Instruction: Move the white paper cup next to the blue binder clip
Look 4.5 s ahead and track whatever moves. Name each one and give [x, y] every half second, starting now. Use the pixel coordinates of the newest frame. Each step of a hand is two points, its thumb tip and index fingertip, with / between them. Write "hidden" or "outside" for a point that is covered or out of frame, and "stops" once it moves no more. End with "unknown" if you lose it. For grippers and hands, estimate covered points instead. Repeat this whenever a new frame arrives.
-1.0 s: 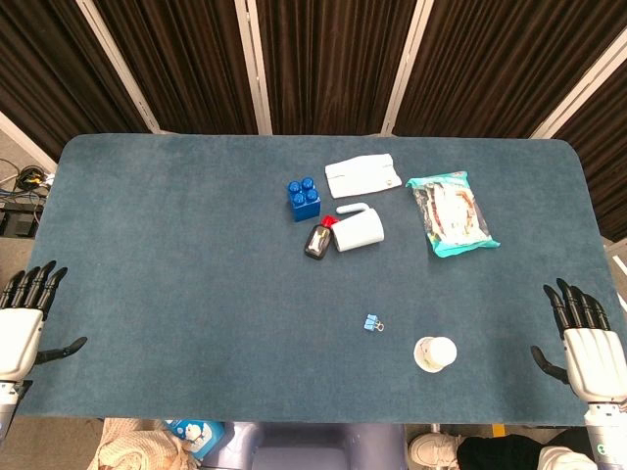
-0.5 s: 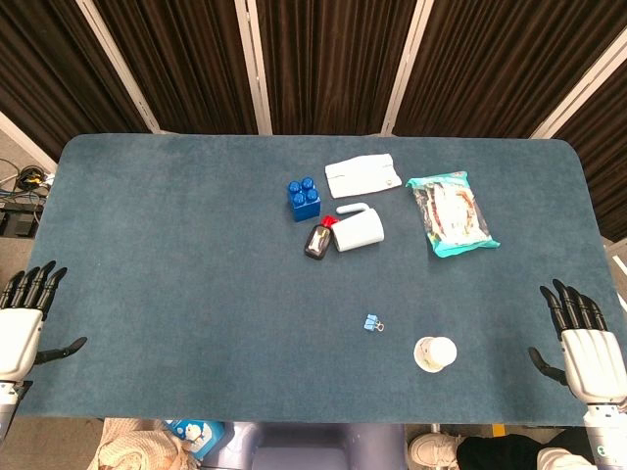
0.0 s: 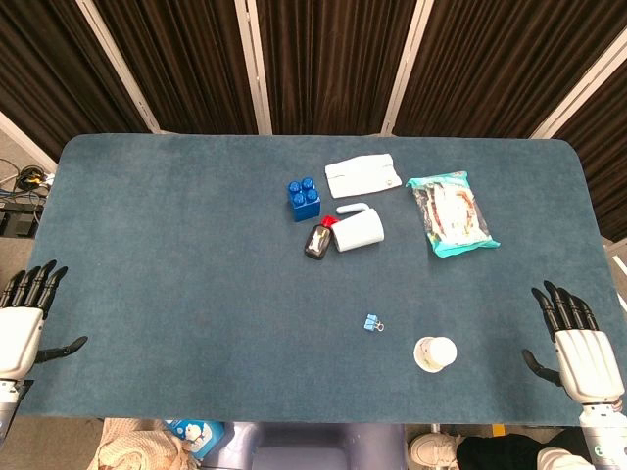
white paper cup: [435, 353] [435, 353] [435, 353] [435, 354] [436, 354] [434, 359] [419, 332] [395, 324] [382, 325] [379, 319]
right robot hand: [523, 350]/[532, 288] [487, 361]/[481, 299] [455, 374]/[439, 313] [444, 379]/[427, 324] [445, 378]/[430, 335] [439, 375]/[430, 344] [425, 346]/[418, 317] [399, 338]/[394, 309] [385, 338]/[380, 310] [384, 340]/[371, 292]

